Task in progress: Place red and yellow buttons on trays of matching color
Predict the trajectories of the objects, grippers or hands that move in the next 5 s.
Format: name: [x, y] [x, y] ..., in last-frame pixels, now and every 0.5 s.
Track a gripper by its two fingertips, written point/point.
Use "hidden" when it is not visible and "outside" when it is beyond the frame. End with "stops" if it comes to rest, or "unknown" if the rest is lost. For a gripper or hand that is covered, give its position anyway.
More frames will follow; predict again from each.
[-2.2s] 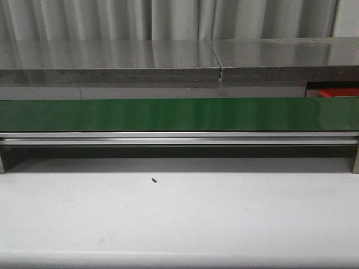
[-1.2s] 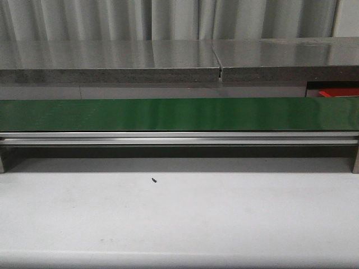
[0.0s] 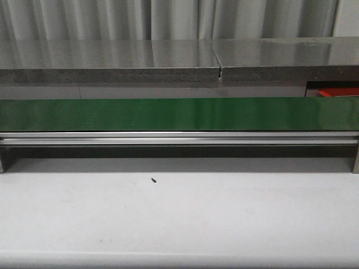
red push button: hidden hidden hidden hidden hidden hidden hidden hidden [3, 95] [20, 94] [39, 94]

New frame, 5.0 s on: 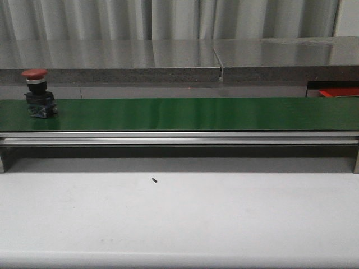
red push button: [39, 94] [60, 94] [82, 94] [104, 94] [121, 94] [140, 94] [160, 93] [182, 93] [202, 93] [222, 93] [242, 93]
yellow push button with tab: hidden hidden hidden hidden hidden hidden [4, 98] [20, 96] [40, 96] [59, 96] [79, 96]

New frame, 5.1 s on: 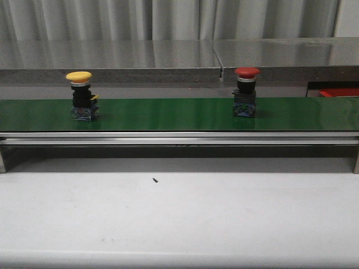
red push button: [246, 93] [268, 92] [289, 92] hidden hidden hidden hidden hidden hidden hidden hidden
yellow push button with tab: [82, 96] [104, 96] [125, 96] [145, 96] [165, 96] [188, 95] [209, 95] [230, 95] [249, 95] [271, 95] [292, 95]
robot's right gripper: outside [327, 70]/outside [284, 85]/[307, 84] [346, 38]/outside outside outside outside outside outside outside outside

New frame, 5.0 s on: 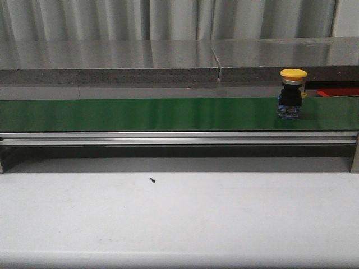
yellow push button with tab: [292, 95] [316, 94] [335, 94] hidden hidden hidden hidden hidden hidden hidden hidden
robot's right gripper: outside [340, 82]/outside [326, 87]/[345, 88] outside outside outside outside outside outside outside outside

